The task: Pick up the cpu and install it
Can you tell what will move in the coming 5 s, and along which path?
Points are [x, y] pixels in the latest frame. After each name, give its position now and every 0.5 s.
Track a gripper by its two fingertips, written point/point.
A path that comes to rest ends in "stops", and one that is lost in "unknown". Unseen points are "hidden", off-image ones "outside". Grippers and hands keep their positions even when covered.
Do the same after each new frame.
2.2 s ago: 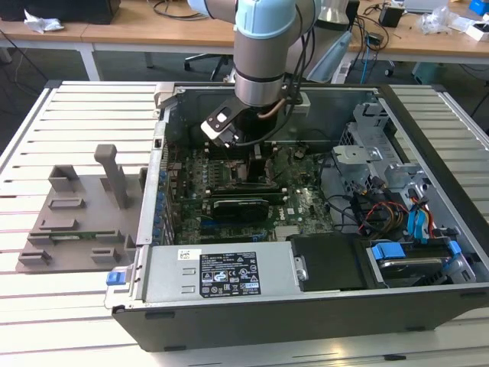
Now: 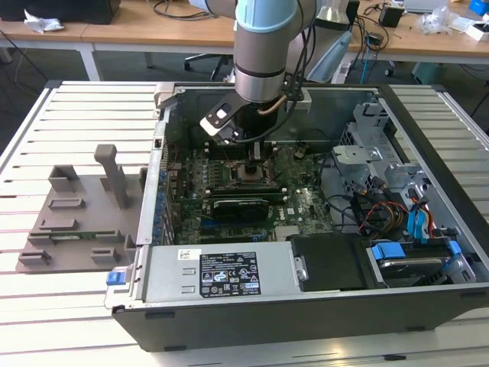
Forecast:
gripper: [250, 172]/[250, 172] [250, 173]/[250, 173] [250, 173]/[250, 173] [252, 173]/[252, 173] [253, 169]/[253, 168] [253, 165]/[253, 165] [254, 162]/[253, 162] [254, 160]/[254, 160] [254, 159]/[254, 159] [254, 156]/[254, 156] [255, 152]/[255, 152]

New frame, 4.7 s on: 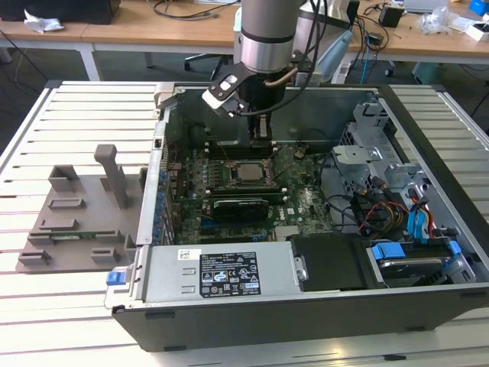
gripper: [254, 155]/[254, 155] [255, 151]/[255, 151] [255, 147]/[255, 147] [256, 143]/[256, 143] [256, 139]/[256, 138] [257, 134]/[257, 134] [257, 129]/[257, 129] [257, 129]/[257, 129] [260, 129]/[260, 129] [267, 129]/[267, 128] [272, 129]/[272, 128]

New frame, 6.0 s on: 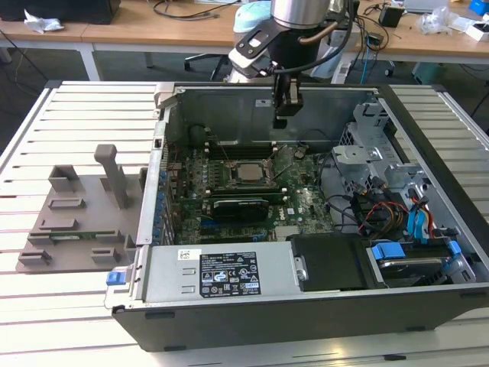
gripper: [278, 128]/[278, 128] [284, 129]/[284, 128] [288, 129]/[288, 129] [292, 129]/[292, 129] [295, 129]/[295, 129] [299, 129]/[299, 129] [302, 130]/[301, 130] [303, 135]/[303, 134] [305, 137]/[305, 137] stops

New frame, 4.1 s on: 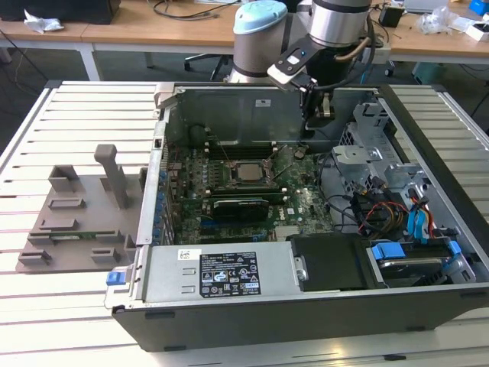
gripper: [305, 138]/[305, 137] [307, 138]/[307, 138] [308, 139]/[308, 138] [310, 140]/[310, 139] [310, 142]/[310, 142] [309, 147]/[309, 147] [307, 151]/[307, 151] [303, 154]/[303, 154] [299, 156]/[299, 156] [294, 156]/[294, 156] [287, 157]/[287, 156]

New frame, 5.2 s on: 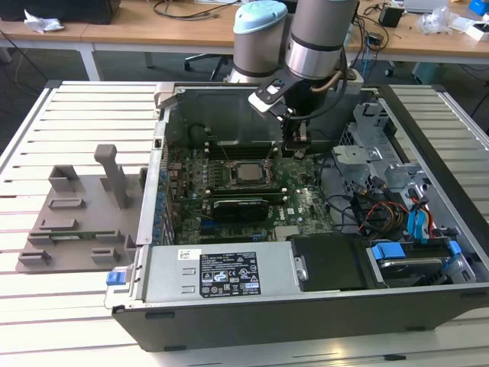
metal CPU socket load plate: [272, 160] [271, 160] [269, 159] [268, 159] [266, 159] [258, 166] [251, 172] stops
gripper: [286, 157]/[286, 157] [283, 157]/[282, 157] [280, 157]/[280, 157] [277, 157]/[277, 157] [276, 157]/[276, 157] [274, 157]/[274, 157] [272, 158]/[272, 158] [269, 158]/[269, 158] [267, 159]/[267, 159] [265, 160]/[265, 159] [263, 160]/[263, 160]

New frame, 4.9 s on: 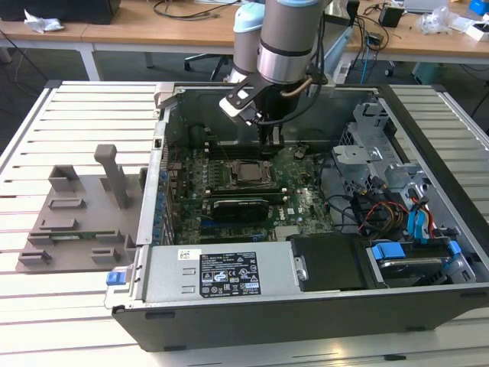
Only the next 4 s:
gripper: [263, 160]/[263, 160] [262, 162]/[262, 162] [260, 164]/[260, 163] [257, 167]/[257, 166] [252, 170]/[251, 170] [244, 171]/[244, 171] stops

